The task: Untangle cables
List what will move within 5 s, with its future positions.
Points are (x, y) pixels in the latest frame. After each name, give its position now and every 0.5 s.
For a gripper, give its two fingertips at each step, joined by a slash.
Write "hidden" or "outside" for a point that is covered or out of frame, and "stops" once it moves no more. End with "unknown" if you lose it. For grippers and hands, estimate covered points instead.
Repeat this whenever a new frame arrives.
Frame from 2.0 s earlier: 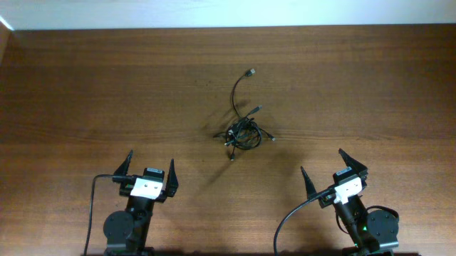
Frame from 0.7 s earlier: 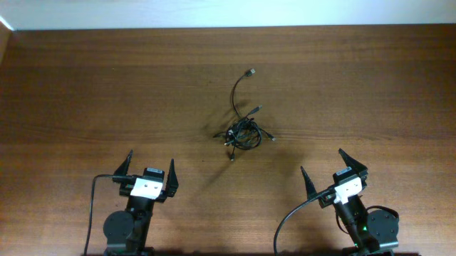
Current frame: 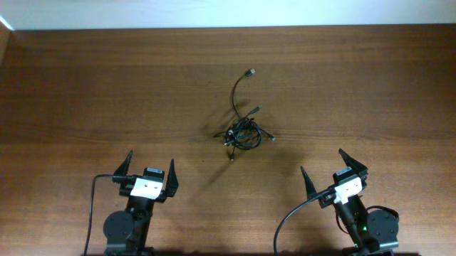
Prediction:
tangled black cable bundle: (243, 128) (243, 128) (243, 128) (243, 128) (242, 124) (235, 106) (228, 94) (241, 100) (243, 110) (223, 118) (231, 120)
robot's left gripper: (132, 152)/(171, 160) (136, 152)/(175, 160) (142, 112)/(179, 125) (200, 104)/(230, 118) (229, 119)/(240, 124) (230, 80)/(230, 80) (230, 74)/(230, 74) (201, 67)/(201, 67) (127, 68)/(127, 68) (224, 83)/(240, 89) (220, 115)/(236, 121)
robot's right gripper: (303, 167)/(338, 150) (303, 167)/(338, 150) (303, 167)/(338, 150) (303, 167)/(338, 150) (294, 174)/(326, 153) (291, 126)/(321, 108) (247, 86)/(255, 96) (277, 101)/(278, 101) (361, 124)/(361, 124) (343, 120)/(349, 123) (332, 126)/(348, 134)

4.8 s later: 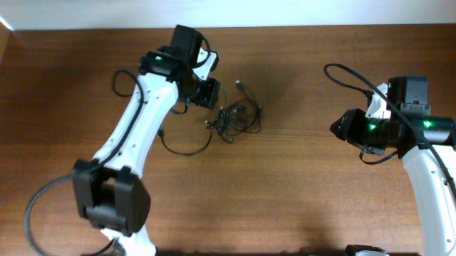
tangled black cable bundle: (231, 120) (232, 120) (233, 119) (217, 104) (216, 95) (247, 76) (210, 72) (225, 77) (251, 97) (265, 112) (242, 93)
robot's left gripper: (197, 93)/(216, 97) (239, 76)/(239, 76) (225, 118)/(238, 120) (227, 106)/(227, 106) (228, 81)/(228, 81) (244, 38)/(244, 38) (172, 21)/(172, 21) (236, 44)/(236, 44) (185, 58)/(207, 56) (248, 65)/(257, 70) (286, 82)/(290, 84)
robot's right gripper: (333, 127)/(347, 135) (328, 125)/(346, 134) (326, 122)/(343, 131) (320, 114)/(336, 122) (242, 88)/(246, 90) (308, 106)/(309, 106) (340, 111)/(348, 119) (243, 79)/(258, 73) (274, 72)/(274, 72) (288, 85)/(289, 85) (290, 69)/(290, 69)

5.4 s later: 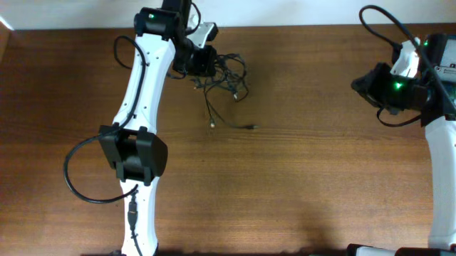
tangled black cable bundle: (224, 78) (239, 70) (241, 67) (239, 65) (232, 60) (224, 62) (226, 71) (244, 86) (252, 98) (236, 116) (230, 122)
robot's left gripper: (215, 72)/(215, 72) (229, 62)/(229, 62) (229, 62)/(229, 62) (229, 61)/(229, 61) (215, 52)/(215, 52) (213, 54)/(213, 54) (207, 68)/(207, 68) (227, 76)/(227, 76) (220, 70)/(240, 73) (220, 100)/(220, 100) (219, 100)/(219, 100)
robot's right gripper: (353, 83)/(353, 83) (304, 90)/(325, 97) (297, 104)/(319, 108) (281, 102)/(304, 102) (280, 92)/(303, 97) (279, 93)/(302, 99) (268, 87)/(289, 92) (249, 86)/(249, 86) (266, 97)/(266, 97) (281, 103)/(312, 113) (280, 104)/(311, 115)

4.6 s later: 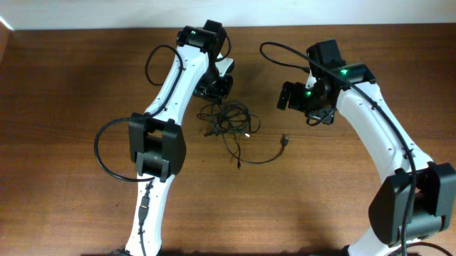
tangled black cable bundle: (232, 122) (230, 122) (229, 122) (220, 121) (218, 121) (218, 121) (218, 122) (218, 122) (219, 121) (221, 121) (224, 118)
robot's left gripper: (221, 102)/(221, 102) (219, 100)/(219, 100) (218, 102)/(218, 102) (212, 96)/(212, 96) (206, 91)/(206, 91) (206, 91)/(206, 91) (206, 92)/(206, 92) (206, 92)/(206, 92) (206, 92)/(206, 92) (207, 92)/(207, 92) (220, 89)/(220, 89)
robot's right gripper: (280, 104)/(311, 115) (280, 104)/(311, 115) (280, 104)/(311, 115) (280, 104)/(311, 115) (280, 104)/(311, 115) (280, 104)/(311, 115) (280, 104)/(311, 115) (280, 104)/(311, 115) (280, 104)/(311, 115) (280, 104)/(311, 115) (266, 93)/(291, 102)

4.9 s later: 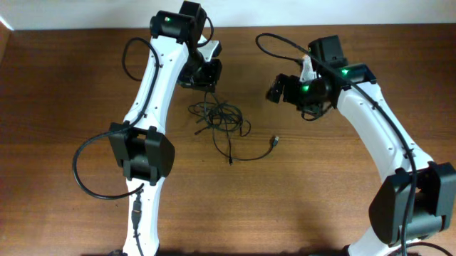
tangled black cable bundle: (224, 120) (226, 110) (226, 103) (237, 108) (273, 118) (287, 110) (267, 98) (249, 98) (235, 103) (228, 105) (234, 104)
robot's left gripper: (214, 90)/(214, 90) (230, 74)/(230, 74) (222, 62)/(222, 62) (218, 64)/(218, 64) (191, 79)/(197, 79) (282, 104)/(296, 97) (245, 81)/(245, 81) (207, 76)/(207, 76) (198, 77)/(198, 77) (210, 79)/(210, 79) (224, 75)/(224, 75)
robot's right gripper: (269, 95)/(298, 106) (245, 100)/(262, 101) (236, 96)/(251, 102) (241, 105)/(242, 105) (288, 103)/(289, 103) (296, 88)/(296, 88) (298, 98)/(298, 98) (296, 111)/(296, 111) (292, 113)/(300, 116) (285, 106)/(307, 115) (245, 91)/(262, 99)

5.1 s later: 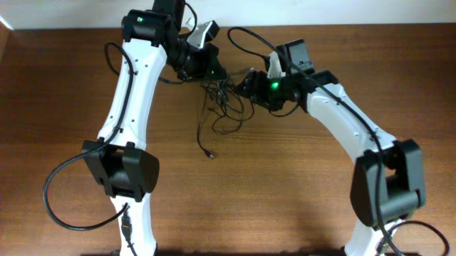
tangled black cable bundle: (225, 102) (200, 99) (191, 99) (223, 108) (224, 110) (223, 110) (231, 115) (232, 104) (235, 93) (234, 97) (204, 120)
robot's left gripper: (226, 76)/(226, 76) (180, 62)/(180, 62) (151, 69)/(151, 69) (204, 77)/(204, 77) (204, 78)/(204, 78) (204, 78)/(204, 78) (210, 86)/(210, 86) (225, 68)/(225, 68) (161, 79)/(162, 79) (119, 76)/(147, 72) (117, 78)/(142, 73)
robot's right gripper: (236, 91)/(252, 99) (262, 111)/(262, 111) (336, 102)/(336, 102) (320, 98)/(320, 98) (315, 98)/(315, 98) (315, 98)/(315, 98) (253, 81)/(272, 91) (234, 96)/(236, 98) (275, 96)/(276, 96) (305, 108)/(305, 109) (306, 112)/(317, 116)

